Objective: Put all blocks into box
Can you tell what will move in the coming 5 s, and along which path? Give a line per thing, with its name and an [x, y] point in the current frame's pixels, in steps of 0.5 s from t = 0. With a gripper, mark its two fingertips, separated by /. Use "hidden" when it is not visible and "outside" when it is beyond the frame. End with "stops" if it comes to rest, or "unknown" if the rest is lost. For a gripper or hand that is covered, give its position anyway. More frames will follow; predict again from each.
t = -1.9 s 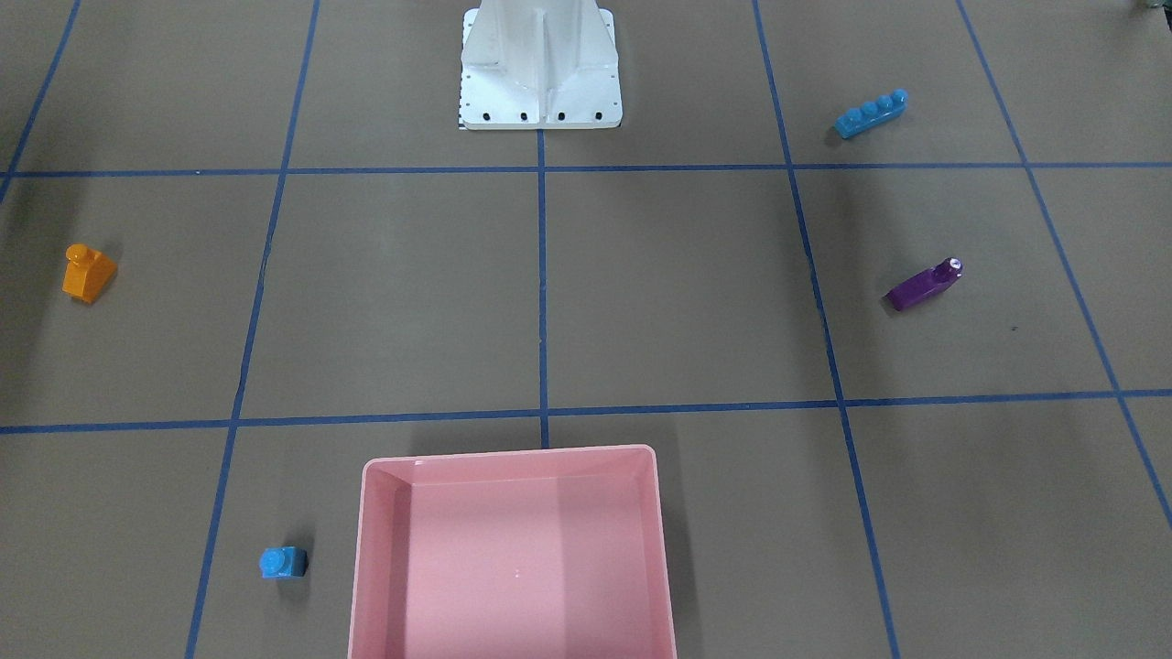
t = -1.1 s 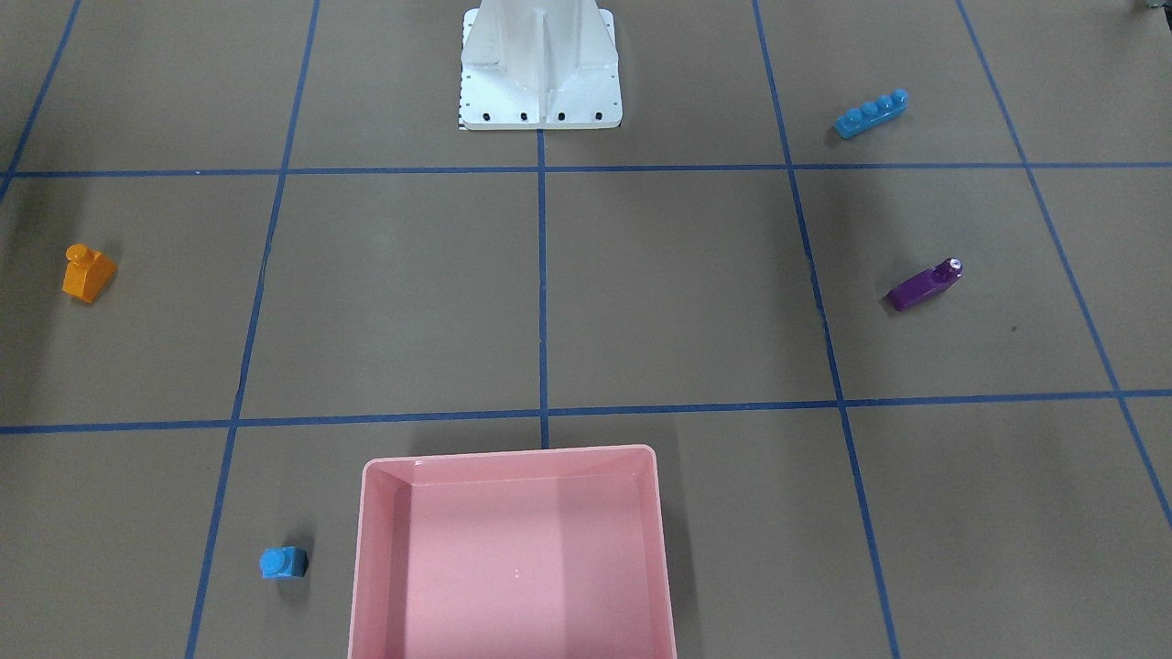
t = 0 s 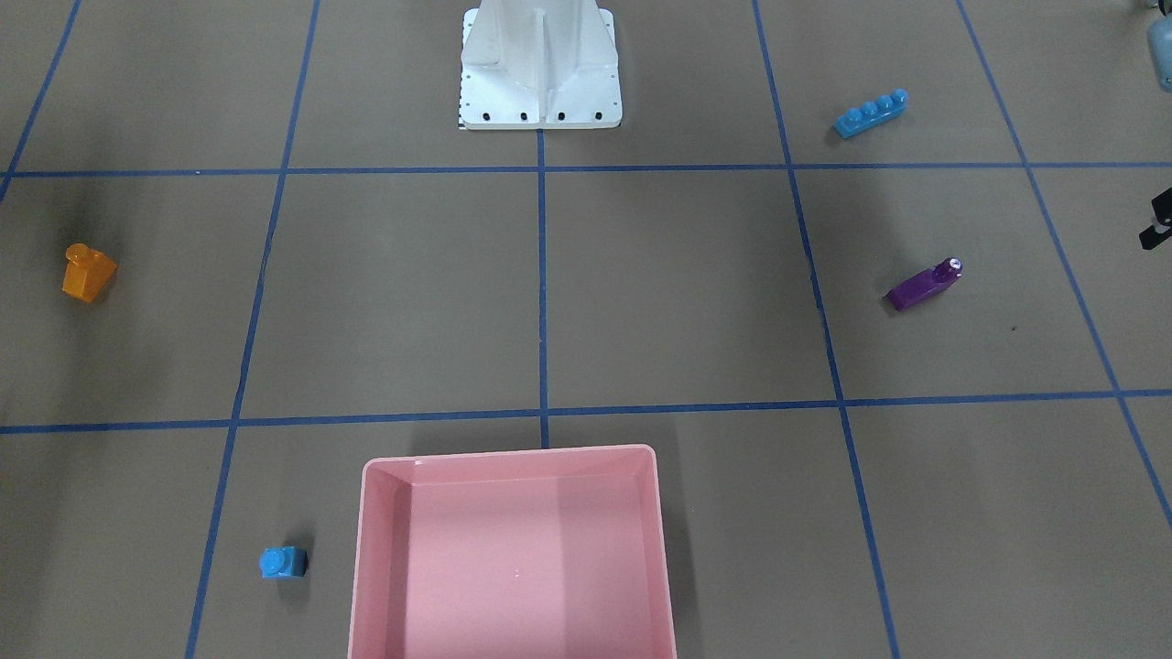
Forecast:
orange block: [88, 273] [88, 273] [88, 273] [88, 273] [86, 273] [83, 273] [62, 279] [36, 286] [10, 293] [52, 306] [91, 313]
robot's left gripper: outside/[1148, 245] outside/[1141, 248] outside/[1140, 250] outside/[1139, 252] outside/[1139, 252] outside/[1139, 255] outside/[1138, 256] [1136, 281]/[1060, 257] [1028, 276]/[963, 244] [974, 272]/[919, 239] [974, 288]/[918, 256]
robot's right gripper: outside [79, 264]/[9, 263] [104, 260]/[36, 259] [115, 261]/[48, 260] [118, 275]/[51, 273] [108, 278]/[67, 275] [94, 275]/[69, 274] [22, 281]/outside [23, 306]/outside [75, 315]/[42, 319] [128, 314]/[95, 319]

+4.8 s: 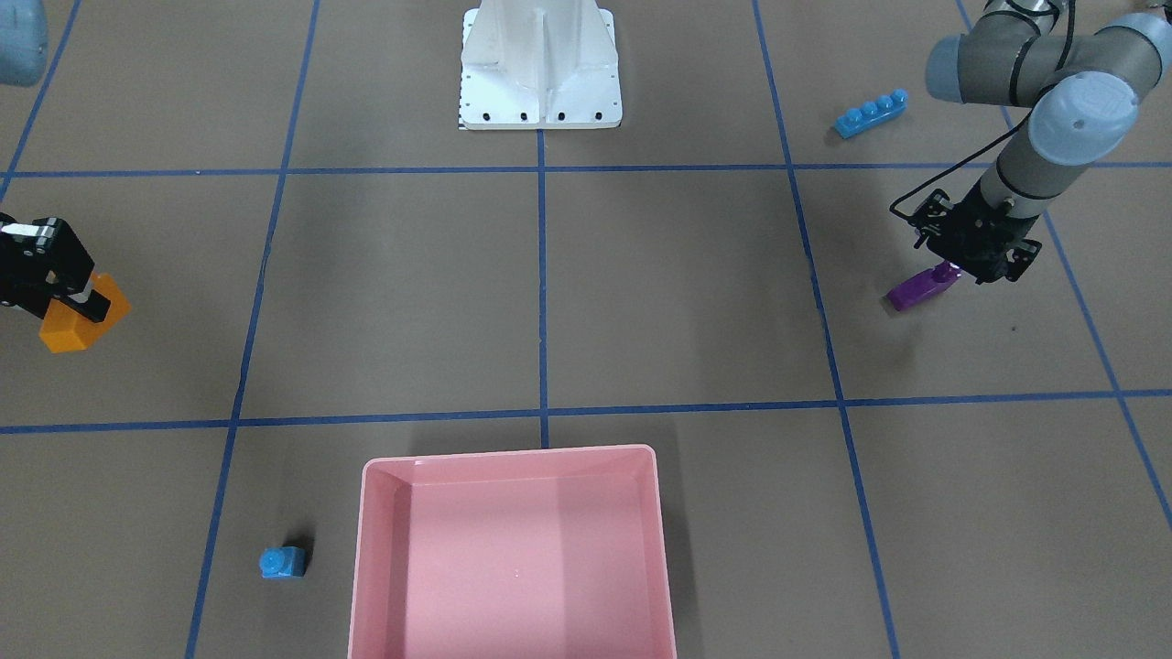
orange block: [84, 313] [99, 312] [114, 312] [144, 327] [216, 384] [289, 441] [357, 494] [424, 546] [441, 543] [452, 535] [464, 526]
long purple block: [925, 284] [925, 284] [925, 284] [924, 280] [919, 268] [915, 255] [905, 263] [895, 277] [800, 363] [697, 458] [593, 552]
robot's left gripper: [978, 281]/[921, 248] [961, 298]/[908, 265] [953, 309]/[902, 276] [932, 271]/[907, 255] [926, 228]/[906, 216] [928, 238]/[905, 227] [932, 248]/[907, 238] [887, 275]/[858, 268] [786, 404]/[756, 401] [636, 502]/[604, 502] [595, 529]/[564, 531]
robot's right gripper: [110, 314]/[77, 319] [136, 315]/[103, 320] [146, 314]/[112, 320] [150, 312]/[116, 318] [172, 317]/[138, 324] [295, 411]/[257, 419] [416, 524]/[383, 534] [452, 538]/[399, 553] [363, 565]/[275, 587] [246, 569]/[159, 595] [266, 556]/[183, 579]

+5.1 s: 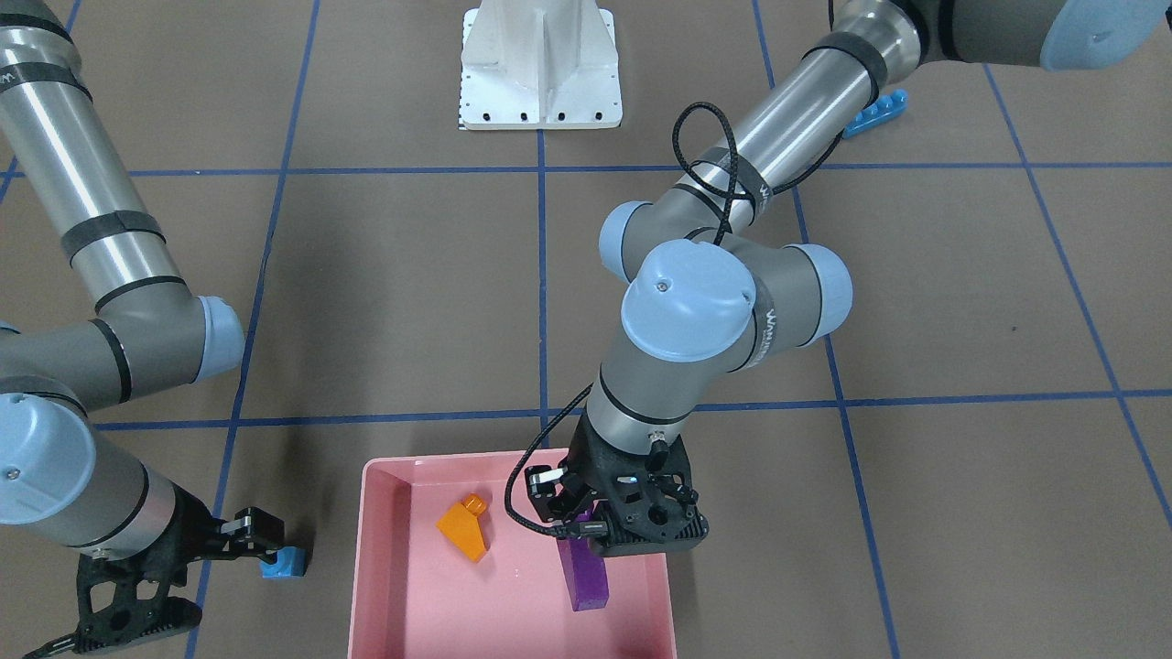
small blue block: [282, 562] [282, 562] [280, 563] [277, 565] [300, 566] [357, 568] [414, 569] [418, 617] [411, 643] stops
robot's left gripper: [594, 529]/[564, 531] [588, 528]/[556, 529] [606, 518]/[526, 521] [605, 517]/[521, 520] [608, 507]/[524, 508] [725, 458]/[644, 459] [859, 346]/[782, 339] [924, 254]/[854, 244] [910, 181]/[847, 167] [902, 144]/[848, 122] [890, 122]/[842, 95]
robot's right gripper: [272, 555]/[189, 577] [313, 556]/[233, 574] [323, 552]/[250, 568] [309, 555]/[263, 564] [291, 571]/[261, 577] [313, 585]/[281, 592] [434, 569]/[402, 576] [470, 560]/[399, 572] [403, 536]/[316, 544] [278, 469]/[189, 469] [201, 413]/[113, 415]

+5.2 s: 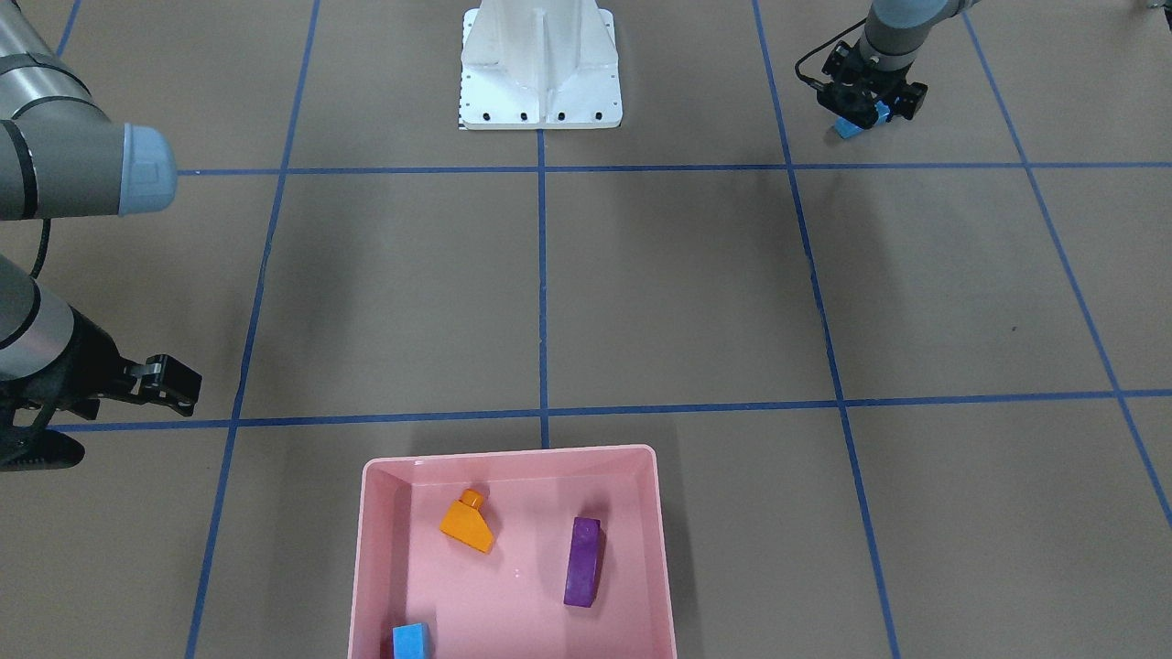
long blue block: [872, 113] [872, 113] [872, 113] [871, 113] [869, 113] [867, 113] [861, 104] [855, 95] [845, 96] [826, 114] [807, 132]
robot's left gripper: [887, 119]/[841, 93] [887, 117]/[842, 90] [890, 122]/[846, 95] [889, 123]/[845, 97] [881, 129]/[840, 105] [871, 120]/[853, 110] [876, 87]/[858, 78] [871, 76]/[851, 67] [852, 106]/[830, 98] [829, 133]/[804, 125] [811, 151]/[782, 141]
robot's right gripper: [179, 401]/[91, 406] [119, 360]/[34, 364] [41, 314]/outside outside outside outside outside outside outside outside outside

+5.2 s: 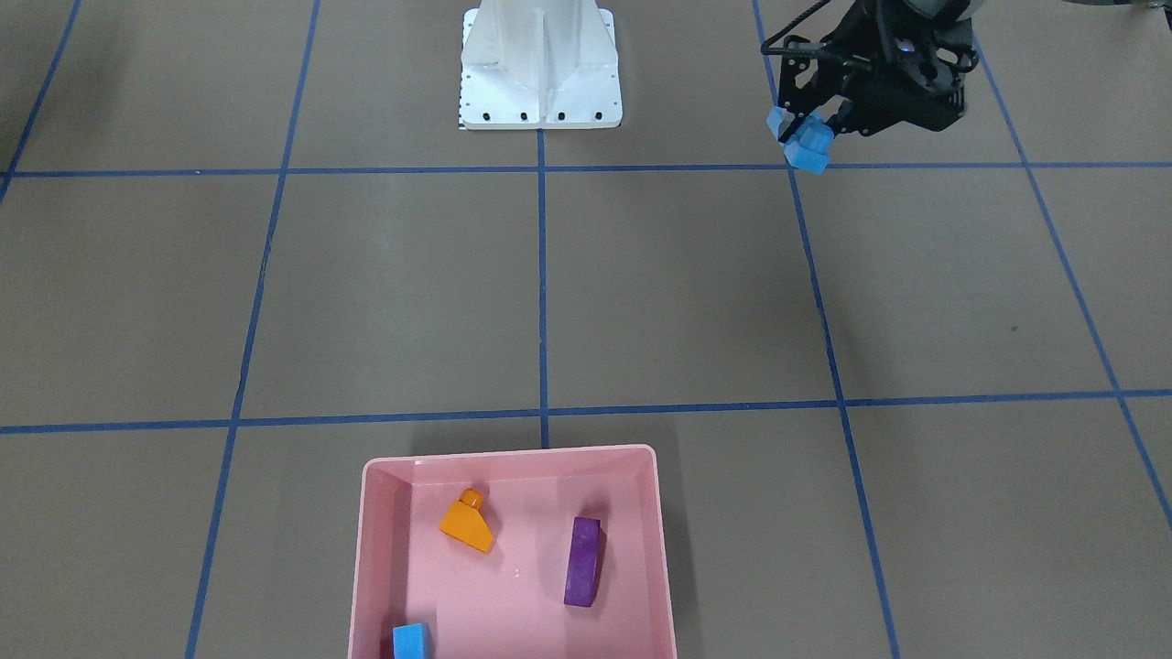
long blue block: [800, 139] [799, 142] [798, 144] [775, 174] [692, 275] [610, 377] [549, 467] [549, 525] [530, 538] [508, 545] [496, 549]
robot's left gripper: [809, 154]/[780, 144] [808, 157]/[780, 147] [808, 158]/[779, 148] [802, 160]/[774, 150] [728, 216]/[697, 207] [607, 367]/[573, 362] [564, 479]/[530, 476] [566, 534]/[532, 533] [586, 514]/[505, 511] [684, 495]/[596, 498] [904, 428]/[810, 426]
robot's right gripper: outside outside outside outside outside outside outside outside outside outside [187, 438]/[147, 450]

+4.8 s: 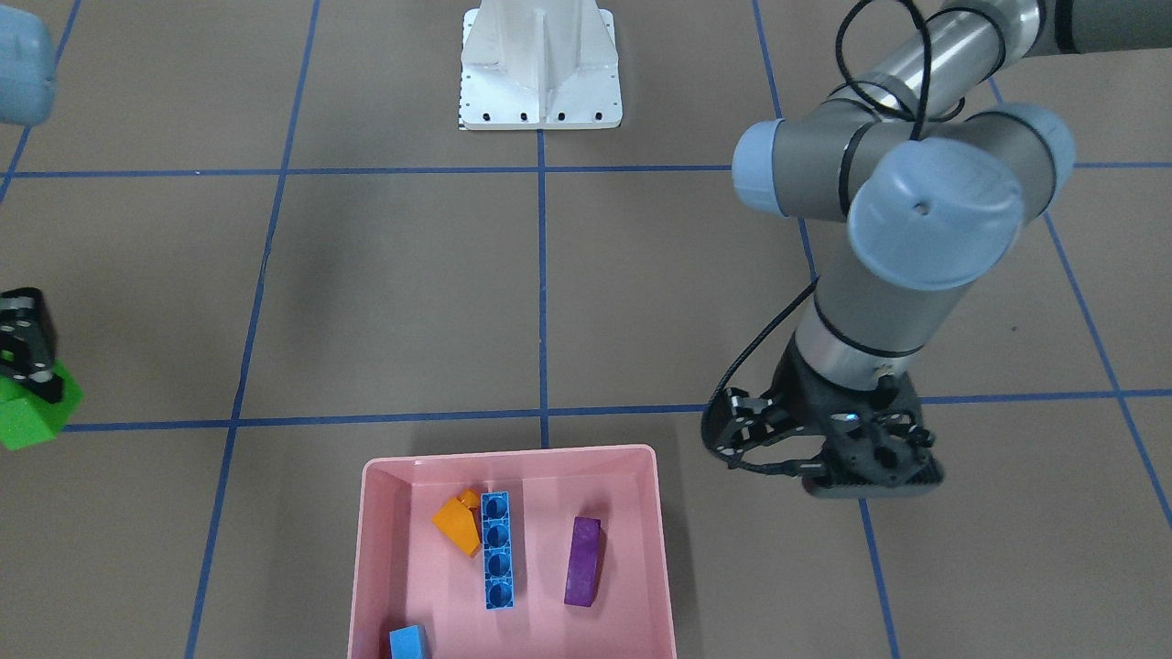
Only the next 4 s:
green block: [33, 405] [288, 507] [354, 550] [401, 587] stops
robot's left gripper: [807, 465]/[717, 467] [1000, 381]/[903, 375] [1088, 315]/[991, 303] [1122, 291]/[1026, 288] outside/[1139, 279] outside outside outside outside
robot's right gripper: [41, 389]/outside [314, 491]/[278, 503] [413, 520]/[374, 531] [388, 535]/[291, 554] [163, 493]/[57, 504] outside outside outside outside

